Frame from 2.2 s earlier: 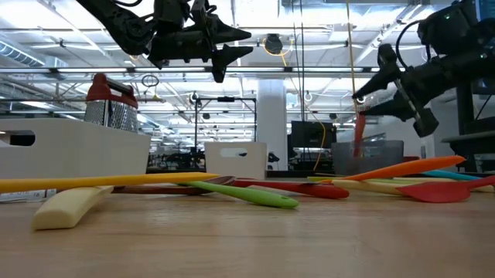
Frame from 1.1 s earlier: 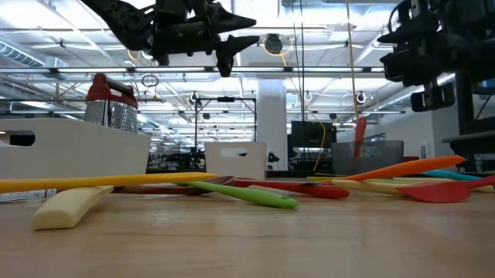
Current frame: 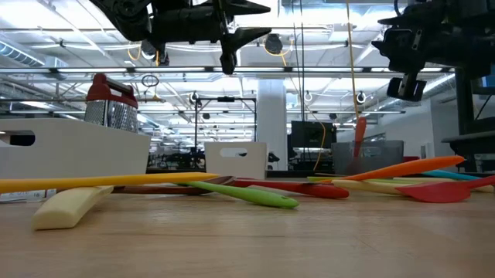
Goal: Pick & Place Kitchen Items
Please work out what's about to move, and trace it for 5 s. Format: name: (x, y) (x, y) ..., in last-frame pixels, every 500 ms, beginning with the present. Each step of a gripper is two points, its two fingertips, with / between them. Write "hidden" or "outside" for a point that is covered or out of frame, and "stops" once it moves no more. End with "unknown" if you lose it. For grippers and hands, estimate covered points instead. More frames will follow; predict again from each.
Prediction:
robot's left gripper: (271, 28)/(269, 9) (243, 30)/(246, 11) outside outside outside outside outside (139, 0)/outside (138, 4)/outside stops
robot's right gripper: (377, 20)/(373, 39) (377, 6)/(371, 26) outside/(359, 10) outside/(334, 30) (347, 33)/(348, 65) (369, 86)/(377, 119) (375, 108)/(389, 137) (385, 126)/(399, 152) (385, 141)/(399, 163) (384, 148)/(399, 170) (400, 179)/(412, 195)

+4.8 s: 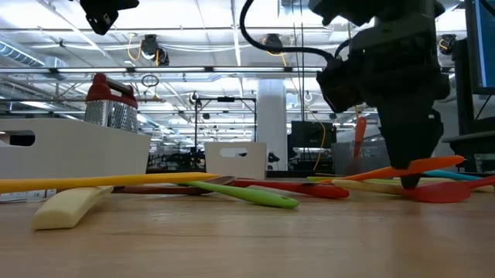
orange spatula: (397, 170) (397, 169) (382, 139) (357, 89) (333, 39) (337, 52) (349, 81) (361, 110) (364, 122) (365, 129) (359, 133)
dark red spoon: (282, 187) (282, 187) (279, 186) (275, 184) (271, 182) stops
pale yellow spatula: (373, 187) (369, 187) (366, 187) (363, 186) (360, 185) stops
robot's left gripper: (138, 4)/outside (139, 6)/outside (139, 6)/outside (139, 6)/outside (139, 6)/outside (140, 4)/outside outside stops
robot's right gripper: (398, 169)/(411, 187) (401, 181)/(412, 193) (399, 184)/(401, 187) (357, 122)/(360, 125) (325, 37)/(327, 40) (361, 43)/(363, 45) (368, 92)/(371, 94) (360, 108)/(363, 111) (361, 117)/(363, 120) (359, 117)/(363, 122) (348, 98)/(353, 109)

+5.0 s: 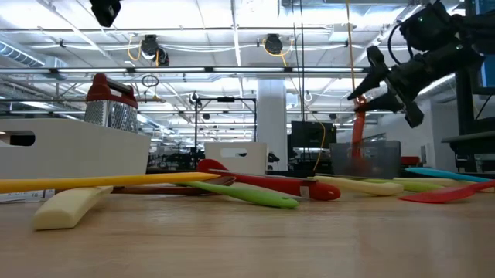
orange spatula: (359, 133) (353, 145) stops
robot's left gripper: outside outside outside outside outside outside outside outside (131, 4)/outside (109, 18)/outside (104, 16)/outside
robot's right gripper: (348, 98)/(353, 109) (337, 69)/(339, 78) (335, 33)/(334, 43) (337, 20)/(335, 33) (339, 11)/(336, 24) outside/(346, 11) outside/(363, 12) outside outside/(377, 21) (478, 66)/(441, 84) outside/(484, 127)

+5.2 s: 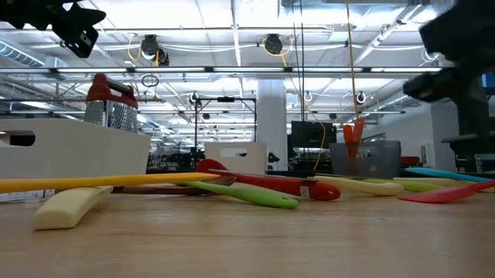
red spatula: (456, 192) (456, 192) (456, 192) (459, 189) (450, 148) (414, 69) (372, 27) (347, 48) (354, 74) (358, 102) (359, 113)
robot's left gripper: (104, 16)/outside (104, 16)/outside (104, 15)/outside (104, 15)/outside (104, 15)/outside (106, 7)/outside (98, 0)/outside outside (95, 13)/outside (108, 27)/(93, 12) (109, 29)/(95, 12)
robot's right gripper: outside/(492, 141) outside/(483, 166) outside/(490, 203) outside outside (434, 62)/(433, 65) (341, 38)/(342, 39) (335, 56)/(335, 57) (349, 79)/(350, 80) (353, 109)/(354, 111) (355, 113)/(356, 116)

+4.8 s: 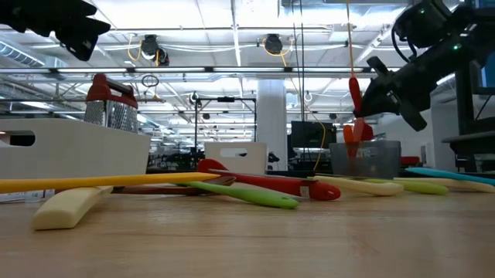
red spatula: (359, 113) (358, 113) (359, 120) (355, 132) (353, 142) stops
robot's left gripper: (109, 28)/(95, 13) (109, 29)/(95, 13) (108, 28)/(94, 12) (108, 28)/(94, 12) (108, 29)/(94, 12) (102, 23)/(85, 5) (99, 21)/(81, 2) stops
robot's right gripper: (355, 115)/(356, 116) (353, 113)/(355, 117) (352, 111)/(357, 119) (352, 110)/(357, 120) (349, 109)/(360, 125) (336, 83)/(343, 101) (338, 46)/(340, 70) (348, 33)/(349, 61) (342, 22)/(340, 49) (360, 8)/(357, 36) (455, 101)/(448, 117)

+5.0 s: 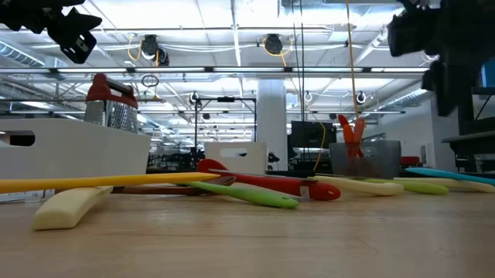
blue spatula: (453, 175) (453, 175) (453, 175) (453, 175) (453, 175) (453, 175) (453, 175) (452, 175) (447, 176) (442, 150) (399, 77)
robot's right gripper: (455, 101)/(448, 117) outside outside outside outside outside outside outside outside outside (399, 77)/(403, 82)

